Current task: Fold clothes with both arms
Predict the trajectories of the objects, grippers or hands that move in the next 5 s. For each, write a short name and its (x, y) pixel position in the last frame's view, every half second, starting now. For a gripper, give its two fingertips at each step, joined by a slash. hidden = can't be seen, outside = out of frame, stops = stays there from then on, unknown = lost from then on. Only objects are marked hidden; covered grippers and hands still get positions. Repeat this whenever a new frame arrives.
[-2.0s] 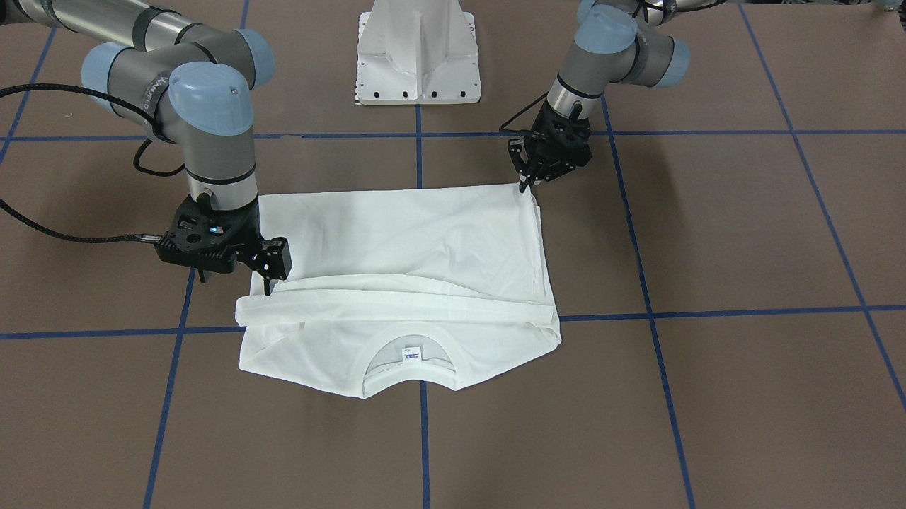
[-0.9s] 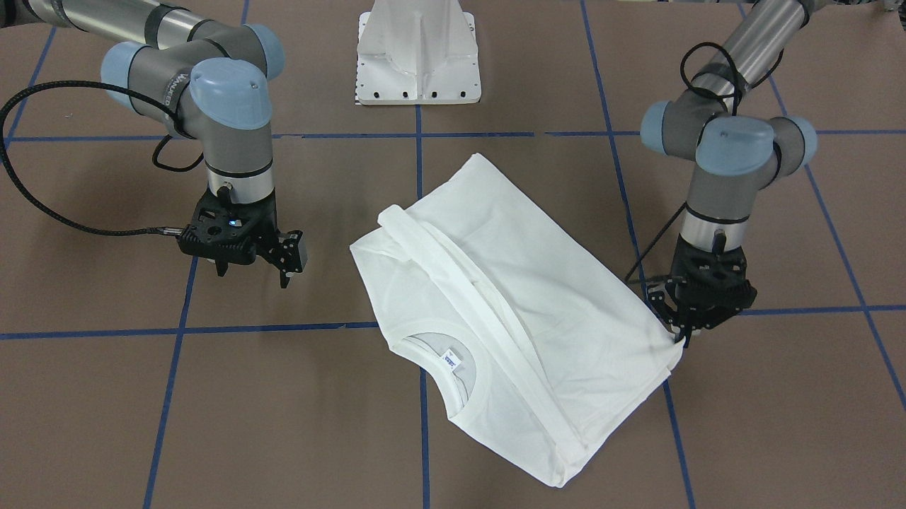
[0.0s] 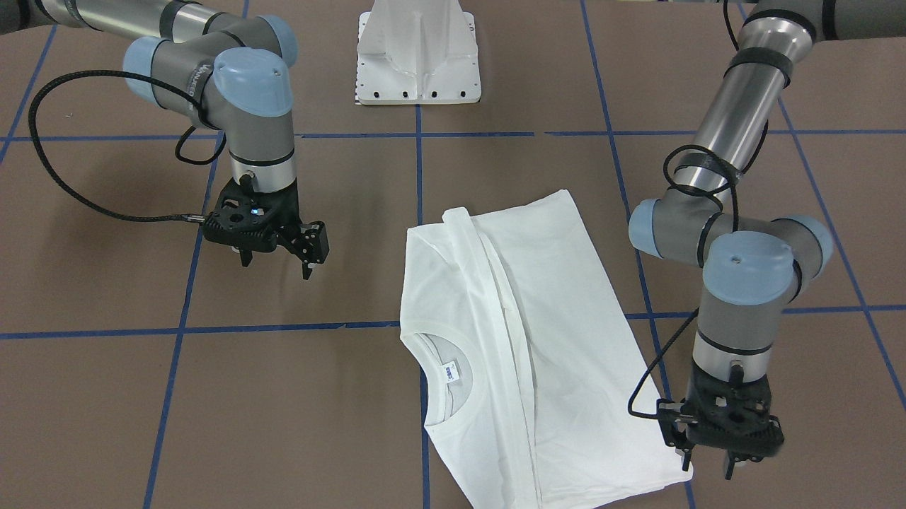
white T-shirt: (535, 358) (535, 358) (535, 358) (535, 358) (535, 358) (535, 358) (534, 357) (527, 353) (484, 325) (469, 309) (455, 292)
robot's left gripper: (726, 473)/(690, 465) (764, 442)/(693, 422) (764, 429)/(692, 408) (763, 422)/(692, 402) (764, 419)/(693, 399) (763, 418)/(693, 399) (762, 418)/(691, 398) (759, 417)/(689, 397) (757, 416)/(687, 396) stops
robot's right gripper: (311, 274)/(257, 262) (380, 252)/(336, 233) (425, 254)/(388, 232) (428, 247)/(397, 227) (425, 245)/(400, 228) (423, 242)/(403, 229) (414, 240)/(406, 235) (404, 233)/(401, 231) (363, 185)/(360, 183) (348, 147)/(346, 146) (353, 146)/(330, 137)

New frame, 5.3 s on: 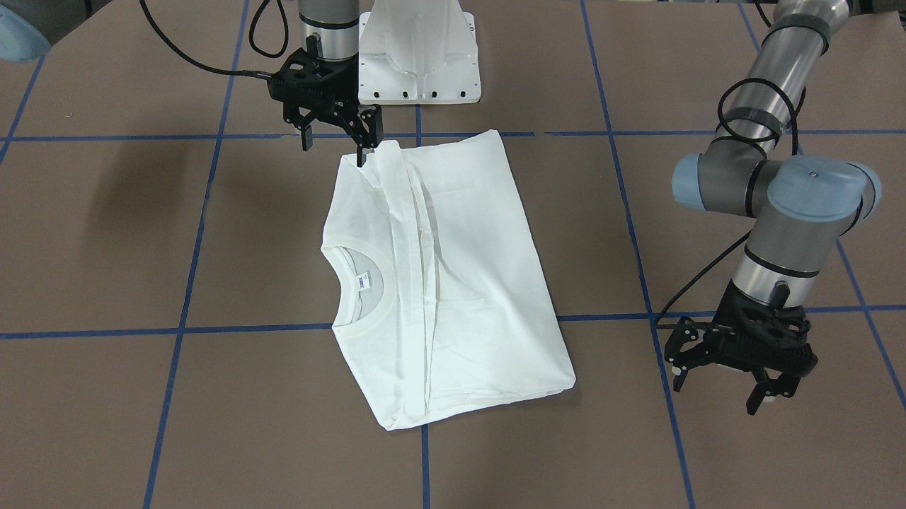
robot's left gripper: (746, 411)/(678, 389) (745, 409)/(677, 386) (750, 400)/(682, 378) (750, 399)/(683, 377) (751, 398)/(684, 377) (752, 395)/(685, 373) (753, 389)/(687, 369) stops
robot's right gripper: (359, 167)/(311, 153) (411, 219)/(360, 207) (455, 254)/(419, 245) (445, 254)/(424, 249) (433, 247)/(433, 247) (386, 249)/(386, 249) (350, 259)/(350, 259) (377, 244)/(345, 240) (400, 189)/(352, 185) (379, 182)/(333, 177) (353, 183)/(308, 174)

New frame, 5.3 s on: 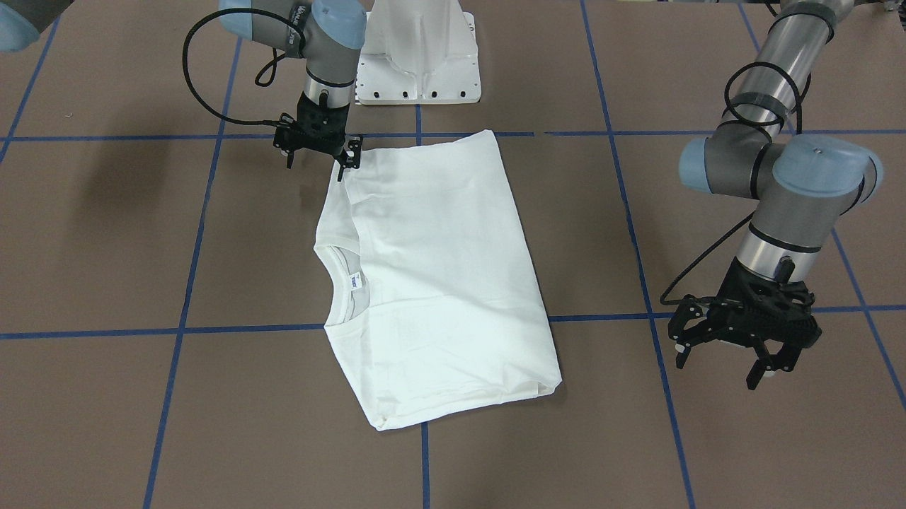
robot's left gripper: (746, 386)/(681, 366) (716, 356)/(655, 337) (628, 249)/(580, 228) (561, 187)/(520, 173) (531, 161)/(490, 153) (510, 150)/(480, 146) (501, 145)/(484, 144) (495, 140)/(478, 138) (487, 139)/(480, 138) (480, 134)/(479, 134) (479, 133)/(478, 133)
robot's right gripper: (338, 179)/(292, 168) (347, 156)/(299, 150) (336, 151)/(289, 151) (325, 155)/(279, 156) (325, 156)/(278, 157) (324, 157)/(278, 158) (324, 157)/(277, 158) (324, 157)/(278, 158) (325, 157)/(278, 158) (327, 160)/(284, 156) (339, 161)/(314, 148)

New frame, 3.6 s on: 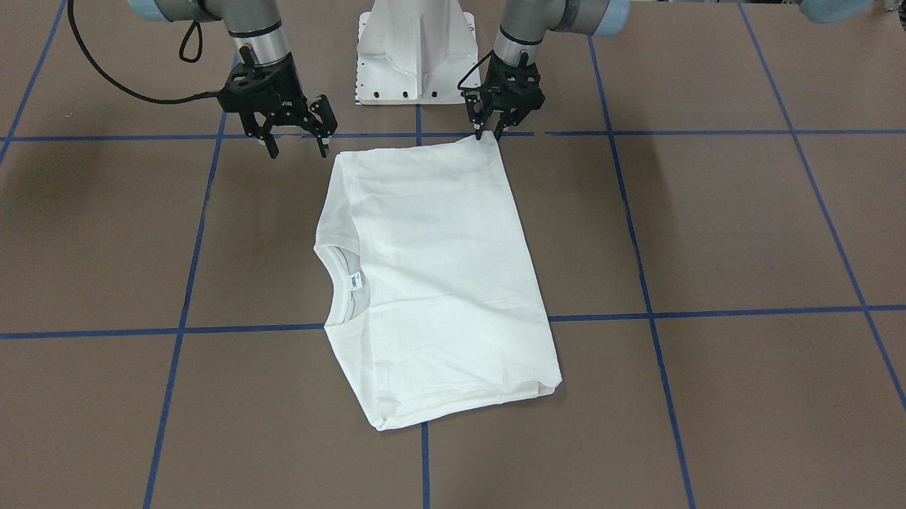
robot's left gripper: (493, 139)/(476, 138) (484, 138)/(482, 138) (479, 134)/(479, 134) stops
robot's right gripper: (324, 157)/(278, 158) (325, 157)/(279, 158) (328, 161)/(288, 155) (345, 158)/(324, 146) (352, 155)/(333, 142) (347, 162)/(326, 147) (346, 166)/(325, 150) (345, 168)/(326, 152) (348, 168)/(329, 154) (349, 169)/(332, 155) (343, 164)/(341, 163)

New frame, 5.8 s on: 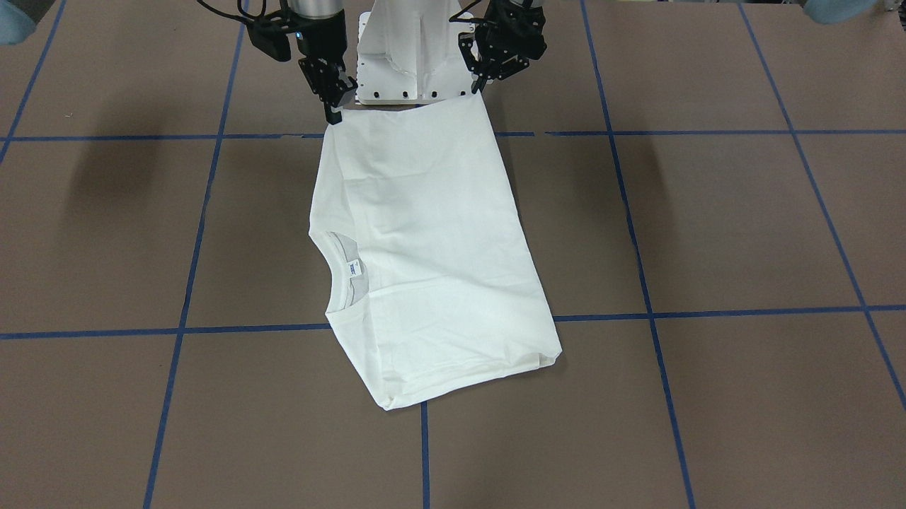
white T-shirt: (430, 253) (416, 208) (411, 205) (415, 234) (416, 254) (419, 262) (420, 267) stops
robot's left gripper: (476, 92)/(476, 92) (489, 48)/(488, 48) (486, 84)/(485, 84) (491, 184)/(490, 184) (499, 259)/(498, 259) (511, 304)/(510, 303) (516, 315)/(515, 315) (550, 320)/(512, 309) (590, 323)/(536, 303) stops
robot's right gripper: (335, 124)/(333, 123) (315, 59)/(313, 58) (332, 100)/(330, 99) (344, 183)/(342, 182) (360, 252)/(358, 251) (355, 300)/(354, 299) (350, 307)/(348, 306) (376, 307)/(349, 292) (420, 284)/(376, 265) (403, 299)/(363, 274) (383, 316)/(348, 289)

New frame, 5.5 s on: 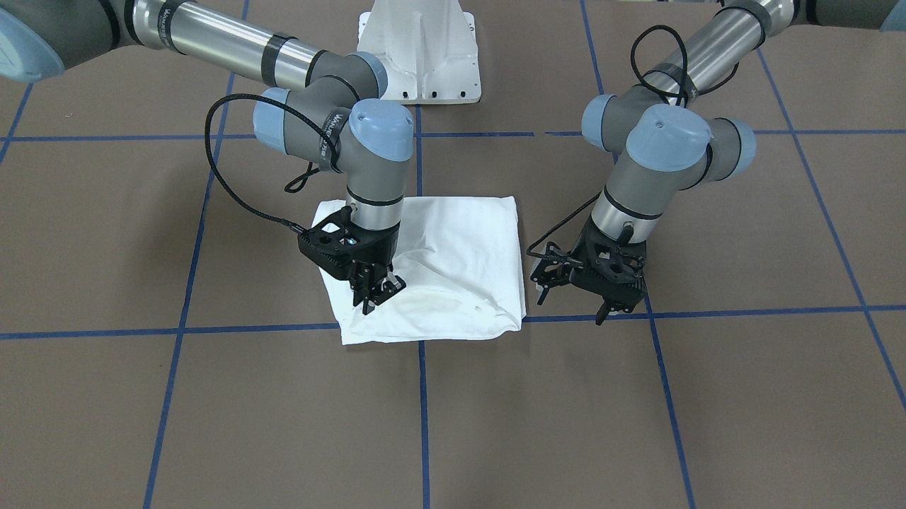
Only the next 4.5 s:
robot's left gripper: (595, 321)/(542, 302) (594, 321)/(541, 303) (593, 318)/(540, 300) (549, 298)/(497, 283) (488, 269)/(438, 258) (496, 280)/(447, 273) (547, 309)/(495, 306) (600, 328)/(545, 324) (664, 292)/(604, 277) (833, 240)/(763, 219)
robot's right gripper: (369, 314)/(356, 304) (334, 327)/(334, 326) (353, 339)/(334, 325) (335, 327)/(285, 304) (282, 308)/(226, 291) (273, 307)/(218, 290) (275, 307)/(219, 290) (279, 305)/(224, 289) (214, 315)/(153, 302) outside

